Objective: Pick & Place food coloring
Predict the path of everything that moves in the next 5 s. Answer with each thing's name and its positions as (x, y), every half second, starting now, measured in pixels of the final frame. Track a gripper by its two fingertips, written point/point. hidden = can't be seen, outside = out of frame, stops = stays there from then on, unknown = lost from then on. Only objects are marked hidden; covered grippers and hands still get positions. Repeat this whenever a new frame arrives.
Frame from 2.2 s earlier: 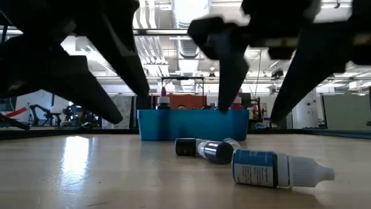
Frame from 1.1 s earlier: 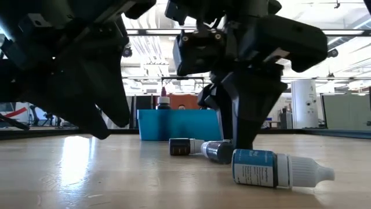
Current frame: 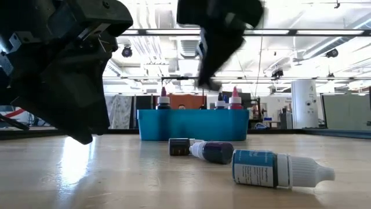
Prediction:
robot's left gripper: (96, 143)/(112, 135) (124, 135)/(139, 126) (165, 138)/(177, 130) (191, 115)/(196, 109) (199, 136)/(201, 134) (206, 148)/(211, 147) (200, 156)/(204, 157) (217, 76)/(220, 75) (191, 80)/(197, 79) (197, 46)/(203, 37) (114, 64)/(118, 49)
robot's right gripper: (202, 93)/(201, 95) (191, 52)/(197, 58) (239, 38)/(239, 47) (281, 46)/(280, 58) (287, 60)/(289, 70) (287, 63)/(290, 72) (286, 63)/(290, 72) (282, 58)/(288, 70) (265, 40)/(273, 57) (268, 38)/(267, 59) (238, 91)/(238, 109)

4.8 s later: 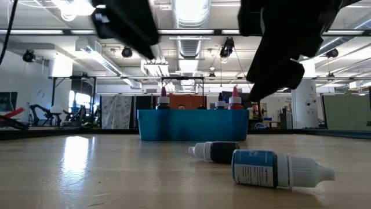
blue-labeled food coloring bottle: (281, 170) (281, 170) (281, 170) (281, 170) (281, 170) (281, 170) (281, 170) (281, 170) (261, 173) (216, 171) (228, 174)
purple food coloring bottle: (215, 152) (215, 152) (215, 152) (202, 130) (190, 108) hidden hidden hidden hidden hidden hidden
robot's left gripper: (158, 51)/(164, 39) (72, 91)/(74, 80) (65, 115)/(63, 113) (69, 118)/(66, 119) (69, 120)/(67, 122) (83, 117)/(82, 114) (166, 86)/(163, 80) (274, 98)/(277, 86) (328, 145)/(352, 141) (293, 138)/(312, 139) (225, 63)/(240, 40)
robot's right gripper: (251, 80)/(253, 98) (198, 114)/(205, 123) (201, 157)/(210, 155) (204, 158)/(210, 157) (181, 115)/(184, 116) (182, 57)/(188, 63) (237, 37)/(241, 49) (298, 47)/(305, 59) (318, 70)/(325, 78) (318, 69)/(322, 76) (321, 72)/(323, 78)

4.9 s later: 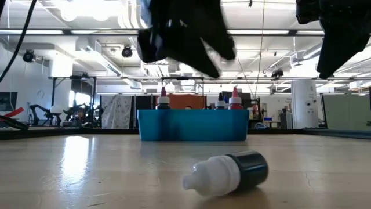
blue-labeled food coloring bottle: (227, 174) (231, 175) hidden hidden hidden hidden hidden hidden hidden (307, 106) hidden
robot's left gripper: (220, 79)/(233, 69) (237, 119)/(269, 94) (225, 148)/(262, 143) (228, 148)/(266, 143) (318, 107)/outside (355, 177)/outside outside (366, 200)/outside outside (261, 194)/outside (179, 77)/(188, 72)
robot's right gripper: (321, 72)/(323, 78) (325, 80)/(326, 83) (342, 97)/(342, 98) outside outside outside outside outside outside outside/(363, 161) (249, 27)/(250, 30)

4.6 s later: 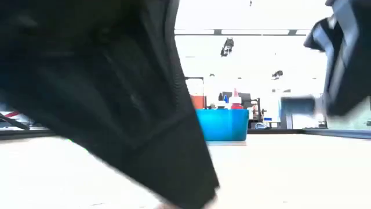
robot's left gripper: (215, 172)/(245, 186) (166, 55)/(174, 48) (126, 41)/(134, 33) (120, 67)/(128, 61) (124, 75)/(130, 71) (138, 59)/(140, 52) (110, 48)/(110, 38) (102, 47)/(102, 35) (105, 22)/(102, 9) (112, 23)/(110, 9) (111, 35)/(108, 22)
robot's right gripper: (338, 125)/(333, 124) (238, 27)/(241, 30) (210, 65)/(212, 67) (193, 72)/(196, 75) (173, 54)/(181, 64) outside/(166, 16) outside/(200, 6) outside outside/(283, 10) (295, 21)/(283, 40) (297, 29)/(285, 48)

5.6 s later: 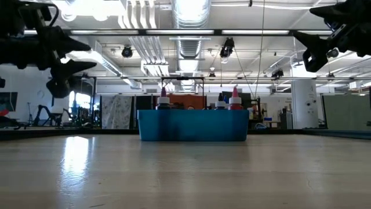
robot's left gripper: (90, 72)/(87, 59) (87, 61)/(83, 48) stops
robot's right gripper: (308, 12)/(292, 34) (322, 3)/(301, 27) (323, 2)/(302, 26) stops

